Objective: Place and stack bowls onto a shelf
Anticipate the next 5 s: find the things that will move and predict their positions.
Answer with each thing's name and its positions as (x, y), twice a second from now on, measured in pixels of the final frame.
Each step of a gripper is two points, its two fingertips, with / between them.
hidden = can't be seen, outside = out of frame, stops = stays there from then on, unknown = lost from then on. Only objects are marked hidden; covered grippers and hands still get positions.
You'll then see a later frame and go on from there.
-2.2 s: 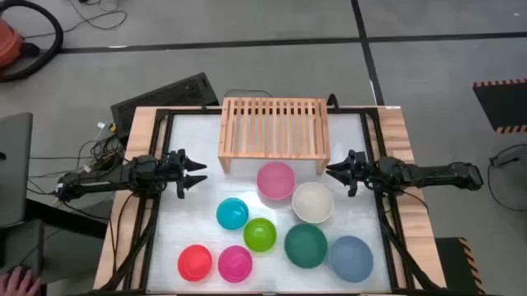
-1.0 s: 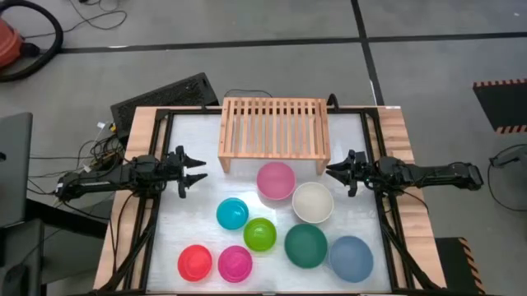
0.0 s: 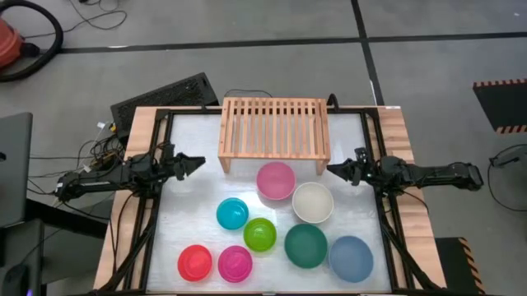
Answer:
white bowl: (313, 202) (313, 202) (313, 202) (313, 202) (313, 202) (316, 176) (321, 141) (323, 109) (311, 92) (315, 102) (316, 109)
dark green bowl: (306, 246) (306, 246) (306, 246) (306, 246) (306, 246) (305, 252) (303, 260) (302, 266) stops
robot's left gripper: (204, 157)/(205, 160) (197, 144)/(197, 142) (194, 141)/(189, 141) (181, 130)/(171, 134) (186, 133)/(179, 136) (186, 132)/(179, 135) (190, 135)/(185, 137) stops
robot's right gripper: (327, 167)/(326, 166) (349, 153)/(347, 150) (365, 178)/(368, 173) (338, 183)/(348, 175) (322, 198)/(333, 190) (328, 198)/(329, 197) (336, 184)/(336, 184) (333, 95)/(333, 95) (321, 90)/(321, 90) (322, 98)/(322, 98) (329, 106)/(330, 106)

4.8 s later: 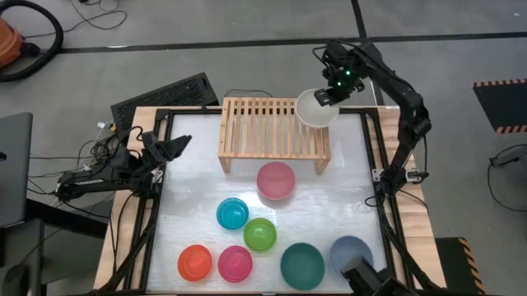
robot's right gripper: (330, 106)/(330, 106) (325, 110)/(325, 110) (324, 111)/(325, 110) (319, 112)/(327, 108) (324, 92)/(333, 88) (339, 175)/(344, 164) (352, 216)/(357, 206) (357, 236)/(361, 225) (358, 239)/(362, 227) (356, 244)/(360, 232) (353, 252)/(356, 241)

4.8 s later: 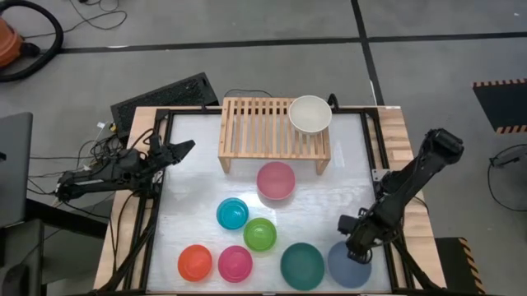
large blue bowl: (349, 265) (354, 274) (348, 216) (336, 175) (323, 135) (310, 94) (311, 99) (312, 101) (312, 104) stops
robot's right gripper: (353, 250)/(356, 238) (354, 253)/(354, 252) (353, 206)/(354, 205) (348, 110)/(348, 110) (326, 86)/(327, 86) (317, 97)/(318, 96) (319, 102)/(319, 102) (320, 104)/(321, 104) (321, 106)/(322, 106) (318, 107)/(324, 105) (315, 104)/(324, 101)

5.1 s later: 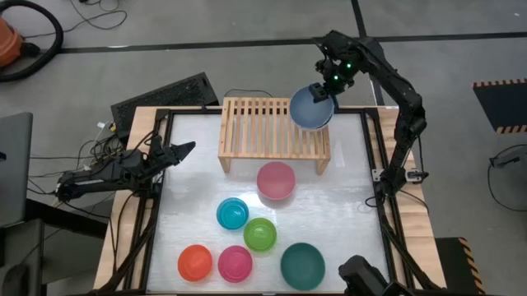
robot's left gripper: (195, 144)/(195, 143) (195, 144)/(195, 143) (195, 144)/(195, 143) (195, 145)/(195, 143) (193, 143)/(194, 141) (193, 143)/(194, 140) (193, 143)/(194, 140) (196, 147)/(196, 145) (197, 149)/(197, 147) (198, 153)/(200, 153) (199, 155)/(200, 155)
robot's right gripper: (314, 102)/(323, 99) (316, 98)/(326, 94) (324, 93)/(331, 90) (332, 100)/(332, 100) (328, 103)/(328, 103) (334, 96)/(334, 96) (336, 145)/(337, 144) (343, 208)/(345, 205) (324, 242)/(331, 229) (303, 245)/(308, 230) (302, 254)/(304, 240)

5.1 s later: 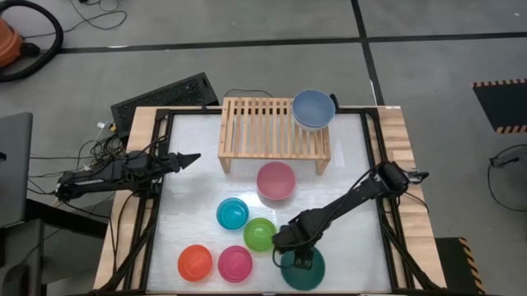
dark green bowl: (302, 266) (301, 267) (306, 251) (290, 168) (308, 112) (312, 98) (313, 99) (314, 104) stops
robot's right gripper: (304, 254)/(306, 239) (303, 248)/(303, 248) (307, 231)/(307, 231) (299, 159)/(299, 159) (318, 100)/(319, 100) (322, 91)/(322, 91) (324, 96)/(324, 96) (326, 102)/(326, 101) (325, 101)/(328, 100) (329, 98)/(338, 95) (335, 86)/(337, 85)

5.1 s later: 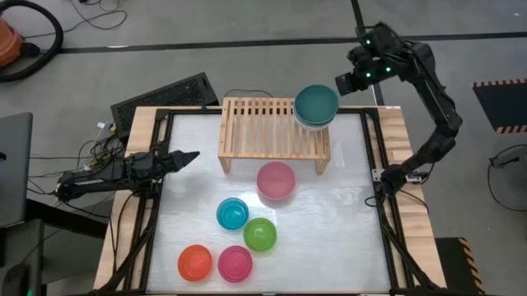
large pink bowl: (276, 181) (276, 181) (276, 181) (276, 181) (276, 181) (276, 181) (275, 180) (279, 180) (291, 173) (302, 139) (313, 117)
robot's right gripper: (338, 87)/(338, 87) (334, 102)/(335, 102) (336, 93)/(337, 93) (314, 153)/(315, 149) (295, 198)/(293, 184) (279, 205)/(276, 193) (274, 204)/(273, 193) (274, 199)/(274, 198) (289, 199)/(289, 199) (308, 135)/(308, 134) (323, 121)/(323, 120)

